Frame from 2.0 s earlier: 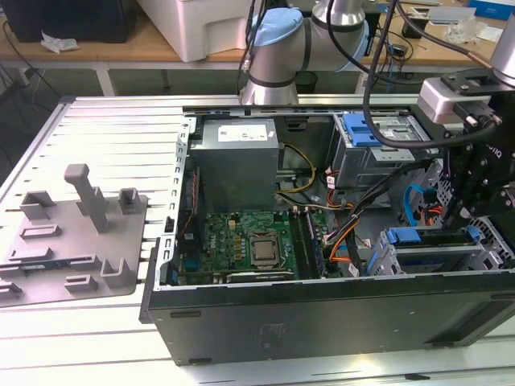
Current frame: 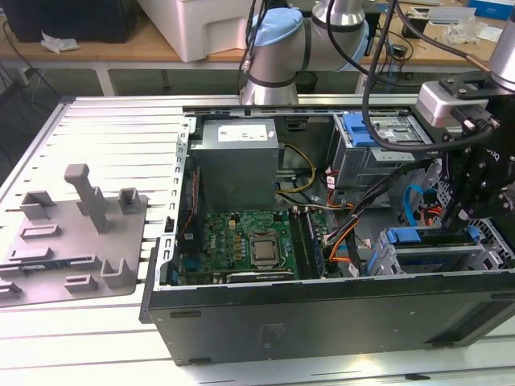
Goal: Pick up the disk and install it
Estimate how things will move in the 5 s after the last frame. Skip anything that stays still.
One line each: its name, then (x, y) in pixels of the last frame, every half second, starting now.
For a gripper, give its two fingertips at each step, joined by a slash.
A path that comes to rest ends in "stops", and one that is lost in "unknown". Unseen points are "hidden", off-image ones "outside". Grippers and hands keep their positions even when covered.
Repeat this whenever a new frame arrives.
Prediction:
gripper: (452, 222)/(454, 226) (451, 222)/(454, 226) (451, 223)/(454, 227) (450, 224)/(453, 228) (449, 225)/(452, 229) (449, 225)/(452, 229) (449, 225)/(452, 229) (449, 225)/(452, 229) (446, 218)/(456, 234) (448, 209)/(459, 225) (449, 192)/(461, 207)

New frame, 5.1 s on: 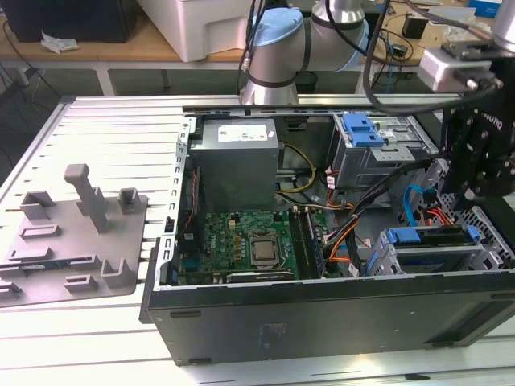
gripper: (450, 190)/(461, 205) (450, 189)/(462, 204) (450, 189)/(462, 204) (450, 189)/(462, 204) (450, 189)/(462, 204) (451, 188)/(463, 202) (446, 184)/(458, 198) (438, 184)/(450, 197) (432, 183)/(444, 196) (430, 182)/(443, 195) (425, 183)/(438, 195)

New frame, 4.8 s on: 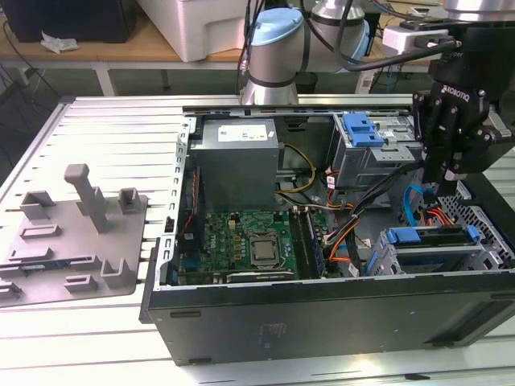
gripper: (429, 183)/(442, 195) (422, 184)/(435, 196) (421, 185)/(433, 197) (420, 186)/(432, 198) (420, 186)/(432, 199) (422, 188)/(433, 200) stops

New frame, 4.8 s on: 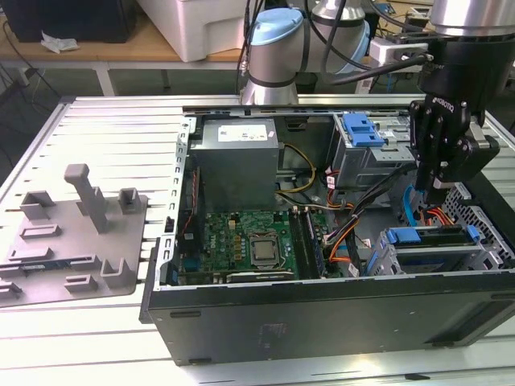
gripper: (424, 190)/(433, 202) (424, 190)/(433, 203) (424, 191)/(434, 203) (425, 192)/(435, 205) (425, 193)/(435, 205) (425, 193)/(435, 205) (426, 194)/(436, 206) (430, 201)/(433, 204) stops

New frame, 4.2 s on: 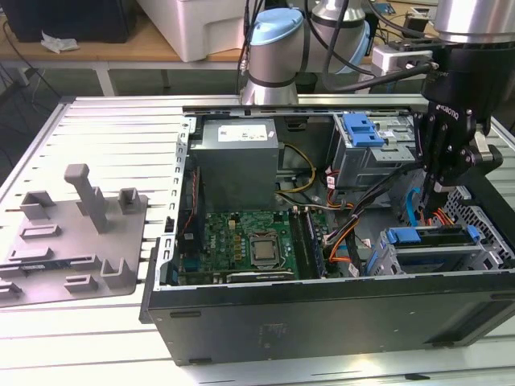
gripper: (431, 202)/(433, 205) (431, 202)/(433, 205) (430, 200)/(435, 207) (428, 198)/(436, 208) (427, 195)/(435, 205) (427, 191)/(433, 201) (426, 190)/(433, 201) (423, 191)/(430, 202) stops

